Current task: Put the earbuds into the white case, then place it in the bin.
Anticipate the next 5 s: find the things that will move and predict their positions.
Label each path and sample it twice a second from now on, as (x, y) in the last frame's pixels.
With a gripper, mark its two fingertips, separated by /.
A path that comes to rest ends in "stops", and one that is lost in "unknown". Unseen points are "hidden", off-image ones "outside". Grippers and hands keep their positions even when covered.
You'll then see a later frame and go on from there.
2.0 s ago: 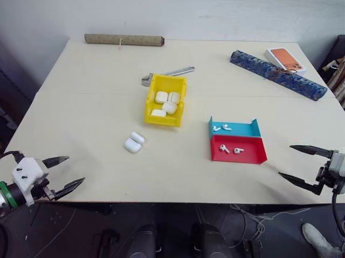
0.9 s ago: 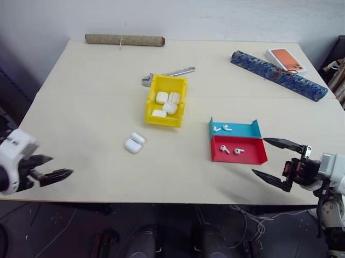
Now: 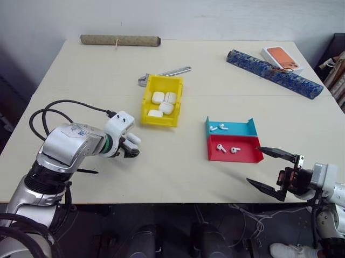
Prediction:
white earbud charging case: (132, 143) (136, 141) (141, 141) (163, 152) (180, 154) (177, 154) (178, 157) stops
left gripper: (124, 140)/(139, 153) (129, 138)/(144, 149) (138, 133)/(149, 151) (164, 141)/(173, 167) (183, 141)/(191, 171) (180, 142)/(188, 170) (180, 145)/(189, 174) stops
right gripper: (256, 148)/(246, 178) (256, 148)/(244, 179) (264, 149)/(252, 177) (299, 160)/(281, 184) (299, 154)/(283, 176) (241, 138)/(236, 159) (236, 144)/(233, 158) (233, 148)/(232, 156) (233, 149)/(233, 156) (234, 148)/(234, 155) (233, 142)/(233, 149)

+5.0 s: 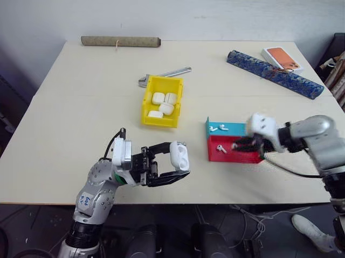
white earbud charging case: (180, 156) (189, 137) (192, 134) (191, 135) (177, 146) (170, 145) (172, 146) stops
white earbud: (235, 146) (215, 103) (198, 123) (195, 131) (181, 141) (174, 140) (175, 141) (175, 142) stops
left gripper: (182, 144)/(190, 172) (193, 126)/(201, 155) (195, 124)/(204, 153) (194, 125)/(203, 154) (181, 136)/(187, 162) (173, 135)/(180, 160) (174, 136)/(182, 160) (174, 138)/(183, 161) stops
right gripper: (233, 142)/(233, 149) (213, 94)/(212, 104) (197, 114)/(196, 125) (204, 114)/(201, 140) (286, 129)/(270, 151) (286, 119)/(268, 141) (244, 118)/(238, 131) (224, 119)/(223, 129) (222, 121)/(221, 130) stops

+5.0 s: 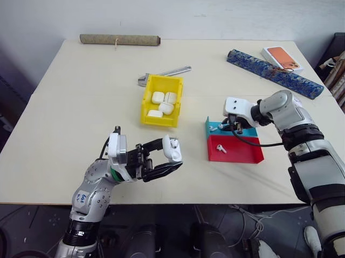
white earbud charging case: (172, 148) (172, 148) (180, 135) (191, 118) (192, 119) (191, 119) (189, 121) (185, 139) (182, 130) (177, 107) (172, 85)
white earbud: (174, 144) (174, 144) (182, 130) (192, 113) (192, 113) (192, 114) (192, 112) hidden hidden hidden hidden
white earbud: (222, 126) (222, 127) (210, 123) (195, 118) (197, 115) (197, 119) (196, 122) hidden hidden hidden hidden
left gripper: (173, 139)/(183, 162) (173, 139)/(183, 162) (180, 126)/(192, 149) (190, 110)/(203, 132) (191, 110)/(204, 131) (190, 111)/(204, 132) (189, 113)/(202, 134) (186, 130)/(194, 152) (182, 122)/(190, 140) (174, 101)/(185, 115) (167, 81)/(181, 90)
right gripper: (222, 123)/(220, 130) (222, 124)/(220, 130) (210, 119)/(207, 126) (195, 114)/(191, 122) (198, 111)/(195, 118) (198, 115)/(196, 125) (198, 123)/(199, 139) (183, 137)/(182, 143) (205, 136)/(197, 144) (247, 129)/(228, 144) (290, 122)/(259, 144)

